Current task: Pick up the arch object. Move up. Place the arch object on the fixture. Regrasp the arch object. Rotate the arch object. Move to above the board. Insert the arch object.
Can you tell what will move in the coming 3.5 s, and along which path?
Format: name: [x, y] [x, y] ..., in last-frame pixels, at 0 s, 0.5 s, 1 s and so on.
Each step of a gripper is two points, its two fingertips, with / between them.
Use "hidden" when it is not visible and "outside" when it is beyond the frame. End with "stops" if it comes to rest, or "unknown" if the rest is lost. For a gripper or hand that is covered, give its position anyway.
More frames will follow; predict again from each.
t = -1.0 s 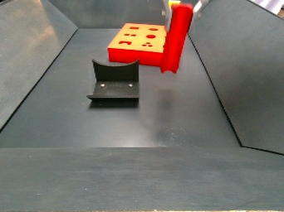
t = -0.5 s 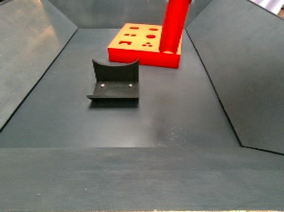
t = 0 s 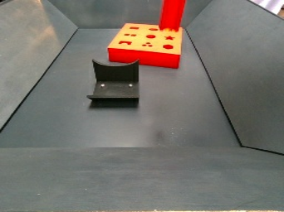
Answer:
red arch-shaped peg: [175, 0] [173, 0] hidden hidden [151, 0] [144, 0] [134, 10] [125, 19]
gripper: outside outside outside outside outside outside [126, 0]/[139, 1] [118, 5]/[130, 6]

